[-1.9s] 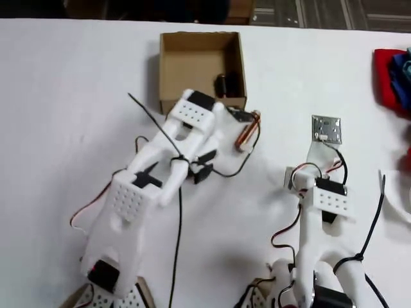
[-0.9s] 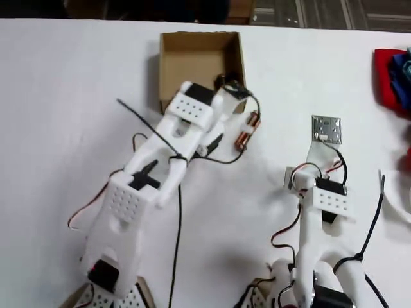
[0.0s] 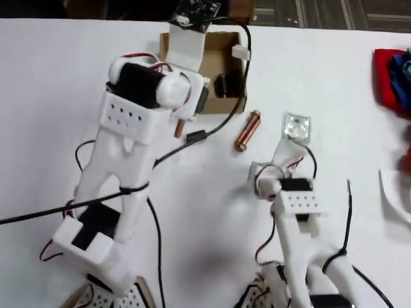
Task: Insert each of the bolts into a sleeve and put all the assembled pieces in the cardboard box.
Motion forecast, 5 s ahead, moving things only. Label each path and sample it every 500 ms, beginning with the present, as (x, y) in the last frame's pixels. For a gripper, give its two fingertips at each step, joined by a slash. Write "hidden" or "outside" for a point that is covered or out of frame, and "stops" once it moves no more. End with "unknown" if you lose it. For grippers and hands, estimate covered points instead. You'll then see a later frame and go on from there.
copper bolt: (182, 120) (191, 105) (209, 116) (212, 125) (217, 135) (224, 147) (232, 158) (235, 149) (225, 103) (212, 73) (209, 70)
black sleeve: hidden (258, 167) (216, 163) (217, 157) (220, 156) (226, 160) (232, 164) (235, 150) hidden hidden hidden
left gripper: (188, 111)/(179, 108) (195, 98)/(186, 96) (215, 108)/(204, 105) (217, 119)/(206, 116) (205, 131)/(193, 128) (170, 142)/(157, 140) (136, 154)/(120, 152) (114, 170)/(98, 168) (110, 184)/(98, 182) stops
right gripper: (265, 181)/(274, 183) (251, 166)/(263, 167) (211, 164)/(222, 162) (212, 158)/(223, 156) (215, 157)/(227, 154) (221, 160)/(233, 158) (226, 163)/(240, 161) (229, 150)/(242, 148) (220, 104)/(231, 102) (207, 73)/(217, 71) (204, 71)/(214, 69)

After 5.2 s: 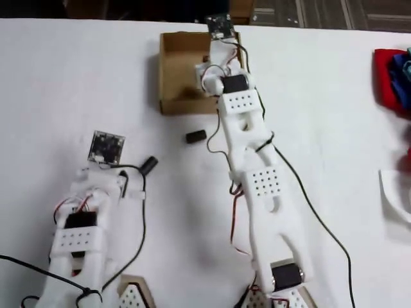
copper bolt: (209, 72) (210, 80) (210, 83) (211, 84) (211, 85) (212, 85) hidden hidden (212, 85) stops
right gripper: (205, 73)/(215, 71) (205, 81)/(215, 79) (205, 85)/(216, 83) (227, 83)/(239, 83) (248, 82)/(261, 82) (244, 99)/(257, 96) (208, 134)/(219, 125) (205, 137)/(215, 126) (203, 140)/(210, 127) (196, 152)/(200, 138) (198, 153)/(202, 139)

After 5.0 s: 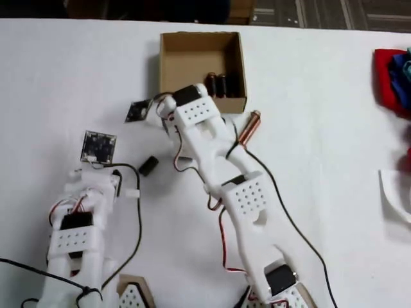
right gripper: (198, 153)/(202, 139) (202, 139)/(205, 125) (204, 142)/(208, 128) (205, 138)/(210, 125) (206, 132)/(212, 119) (207, 136)/(212, 123) (195, 151)/(199, 137) (194, 150)/(201, 138) (193, 151)/(201, 139) (194, 151)/(203, 141) (199, 152)/(209, 143)

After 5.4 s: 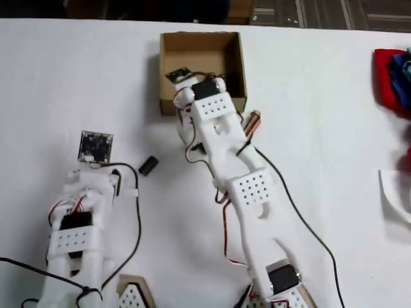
copper bolt: (249, 134) (249, 134) (249, 134) hidden hidden hidden (249, 134) hidden hidden hidden (180, 155)
left gripper: (105, 183)/(92, 181) (105, 183)/(92, 181) (105, 183)/(92, 181) (105, 183)/(92, 181) (149, 169)/(137, 164) (205, 152)/(192, 144) (236, 142)/(223, 133) (231, 145)/(219, 135) (227, 148)/(215, 138) (204, 156)/(195, 144) (166, 163)/(162, 149)
right gripper: (203, 152)/(213, 144) (205, 152)/(214, 145) (208, 149)/(216, 144) (216, 135)/(224, 130) (259, 153)/(268, 152) (312, 180)/(320, 182) (344, 197)/(352, 201) (345, 199)/(354, 204) stops

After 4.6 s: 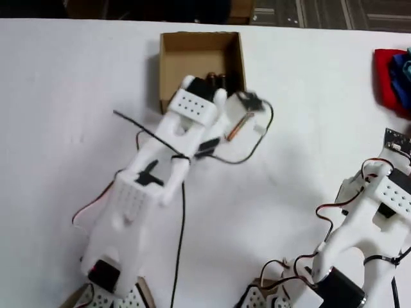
copper bolt: hidden (180, 155) (176, 151) (176, 151) (174, 150) (173, 144) (172, 146) (172, 150) stops
left gripper: (196, 158)/(189, 146) (159, 164)/(155, 150) (175, 149)/(160, 143) (188, 143)/(173, 144) (188, 142)/(176, 149) (183, 139)/(170, 148) (183, 141)/(169, 150) (182, 152)/(169, 153) (180, 163)/(168, 154) (183, 156)/(168, 151) (181, 143)/(168, 143)

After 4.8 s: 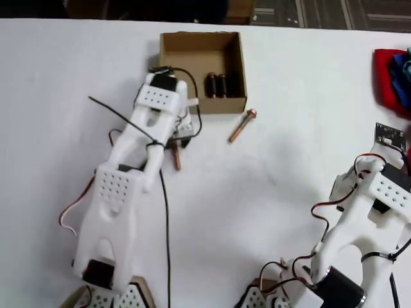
copper bolt: (175, 151) (173, 150) (184, 148) (191, 146) (183, 132) (186, 114) (198, 115) (204, 115) (210, 114) (212, 127) (221, 115)
black sleeve: hidden hidden hidden hidden (263, 154) (230, 140) (213, 134) (214, 132) (214, 131) (214, 131) hidden
left gripper: (184, 146)/(168, 144) (178, 139)/(168, 140) (189, 136)/(180, 136) (197, 131)/(187, 131) (188, 117)/(177, 115) (189, 102)/(176, 100) (200, 104)/(187, 102) (207, 104)/(194, 102) (214, 103)/(201, 101) (224, 119)/(200, 115) (186, 139)/(160, 136)
right gripper: (344, 198)/(352, 203) (344, 198)/(352, 203) (326, 189)/(335, 192) (302, 178)/(312, 179) (258, 159)/(269, 157) (223, 145)/(236, 143) (208, 139)/(220, 137) (208, 136)/(220, 133) (209, 133)/(220, 130) (209, 133)/(220, 129) (217, 117)/(228, 114)

